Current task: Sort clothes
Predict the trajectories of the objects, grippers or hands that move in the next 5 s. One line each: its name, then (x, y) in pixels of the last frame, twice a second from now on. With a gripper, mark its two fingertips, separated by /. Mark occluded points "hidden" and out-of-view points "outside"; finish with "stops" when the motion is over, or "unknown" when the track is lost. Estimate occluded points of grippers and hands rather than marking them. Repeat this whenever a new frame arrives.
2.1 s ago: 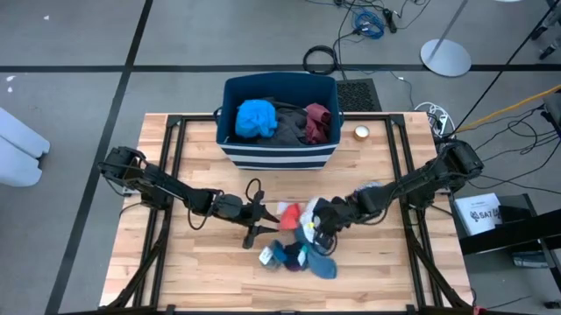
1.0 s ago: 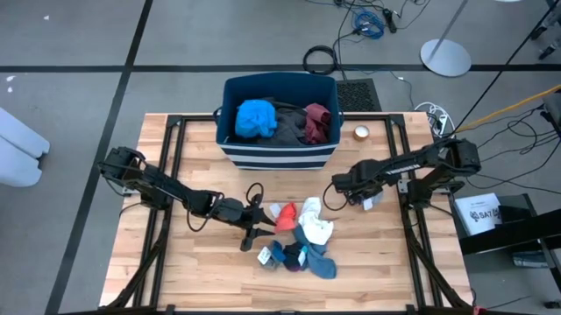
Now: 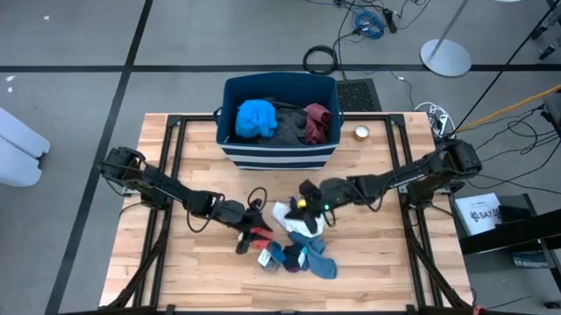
red sock: (261, 236) (259, 237) (259, 237) (258, 235) (254, 225) (239, 205) (246, 213) (258, 216) (263, 214) (265, 213) (267, 203)
robot's left gripper: (273, 232)/(271, 240) (265, 237)/(262, 245) (260, 228)/(256, 241) (259, 229)/(257, 237) (256, 220)/(255, 221) (248, 207)/(248, 208) (250, 213)/(250, 215) (263, 216)/(263, 218) (269, 213)/(269, 216) (272, 213)/(273, 215) (271, 208)/(271, 212)
robot's right gripper: (284, 216)/(284, 216) (289, 235)/(288, 230) (288, 236)/(288, 223) (288, 236)/(287, 223) (287, 231)/(287, 218) (282, 225)/(281, 209) (277, 225)/(276, 209) (275, 224)/(275, 208) (275, 223)/(275, 207) (272, 218)/(272, 209) (272, 212)/(272, 211)

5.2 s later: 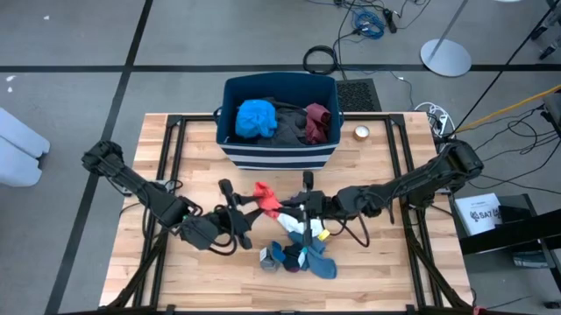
red sock: (267, 199) (278, 165) (295, 121) (302, 106) (306, 121) (308, 127) stops
white sock: (298, 219) (298, 219) (298, 219) (298, 219) (298, 219) (298, 219) (298, 219) (299, 218) (300, 218) (299, 217) (290, 211)
robot's left gripper: (266, 195)/(268, 204) (238, 173)/(245, 188) (229, 160)/(237, 173) (245, 180)/(249, 194) (257, 193)/(258, 208) (256, 207)/(254, 223) (262, 221)/(256, 234) (277, 208)/(273, 220) (280, 205)/(277, 216) (279, 208)/(279, 209) (273, 198)/(273, 199)
robot's right gripper: (274, 208)/(274, 208) (284, 171)/(284, 171) (295, 124)/(295, 123) (309, 99)/(310, 99) (299, 109)/(309, 101) (286, 155)/(291, 137) (289, 212)/(285, 193) stops

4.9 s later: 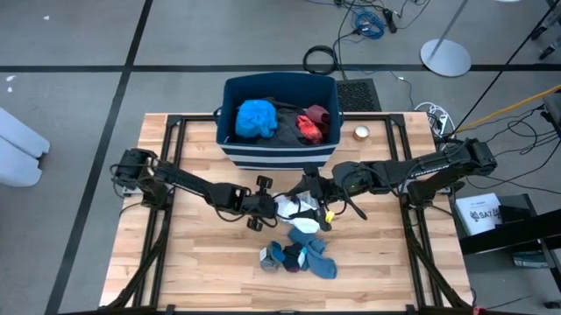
white sock: (296, 214) (264, 199) (256, 200) (261, 198) (266, 196) (270, 197) (271, 197) (270, 197) (269, 195) (270, 165) (279, 131)
robot's left gripper: (275, 201)/(274, 202) (254, 187)/(254, 189) (243, 188)/(242, 189) (246, 180)/(246, 182) (250, 180)/(250, 182) (257, 185)/(258, 186) (258, 187)/(258, 188) (257, 186)/(257, 193) (251, 181)/(252, 196) (243, 174)/(245, 188) (242, 174)/(244, 188)
robot's right gripper: (289, 215)/(285, 196) (285, 212)/(281, 191) (277, 199)/(276, 179) (268, 199)/(268, 179) (268, 198)/(268, 178) (268, 200)/(267, 181) (268, 192)/(267, 189) (267, 190)/(267, 190) (267, 190)/(267, 190) (267, 167)/(268, 167) (283, 101)/(284, 100)

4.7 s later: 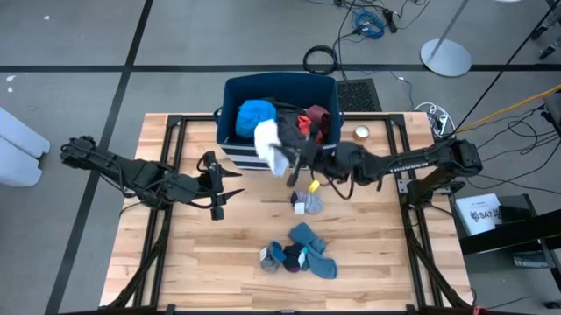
white sock: (271, 146) (285, 122) (299, 97) (304, 88) (302, 90) (301, 92) (299, 100) (295, 106) stops
robot's right gripper: (271, 144)/(271, 143) (290, 80)/(290, 80) (304, 72)/(304, 72) (300, 77)/(302, 76) (299, 77)/(302, 76) (299, 79)/(302, 77) (296, 81)/(306, 75) (293, 83)/(309, 74) (293, 83)/(309, 73) (295, 82)/(304, 76) (300, 79)/(300, 79)

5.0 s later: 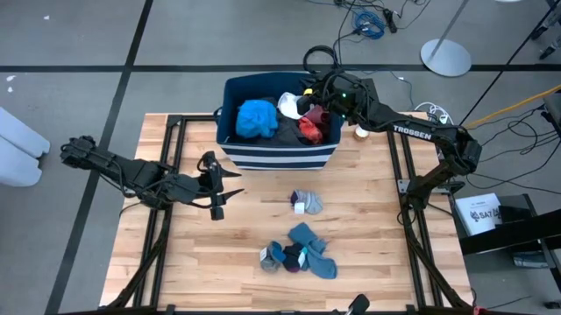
robot's left gripper: (242, 174)/(244, 188) (242, 174)/(244, 188) (242, 174)/(244, 188) (242, 174)/(244, 188) (242, 175)/(244, 189) (256, 209)/(252, 223) (269, 239)/(261, 249) (276, 245)/(268, 255) (278, 246)/(270, 256) (279, 245)/(273, 253) (275, 248)/(275, 248)
robot's right gripper: (300, 79)/(300, 79) (286, 95)/(286, 95) (272, 129)/(272, 129) (266, 172)/(266, 172) (268, 199)/(268, 199) stops

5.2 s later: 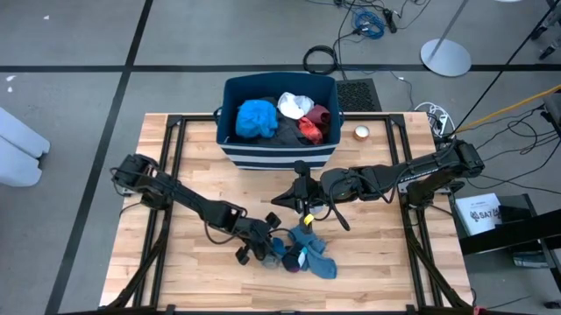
blue and grey sock: (273, 253) (270, 240) (262, 222) (246, 203) (246, 200) (246, 197) (247, 199) (248, 201) stops
robot's left gripper: (275, 247)/(275, 247) (270, 239)/(270, 240) (260, 221)/(260, 222) (239, 199)/(239, 200) (238, 199)/(238, 200) (237, 193)/(237, 194) (240, 195)/(240, 196) (241, 196)/(241, 197) (244, 196)/(244, 197) stops
robot's right gripper: (272, 201)/(272, 201) (272, 201)/(272, 201) (272, 201)/(272, 201) (272, 201)/(272, 201) (267, 210)/(267, 210) (263, 215)/(262, 205) (260, 224)/(258, 201) (258, 217)/(258, 195) (257, 218)/(257, 197) (257, 211)/(257, 204) (258, 208)/(258, 208)

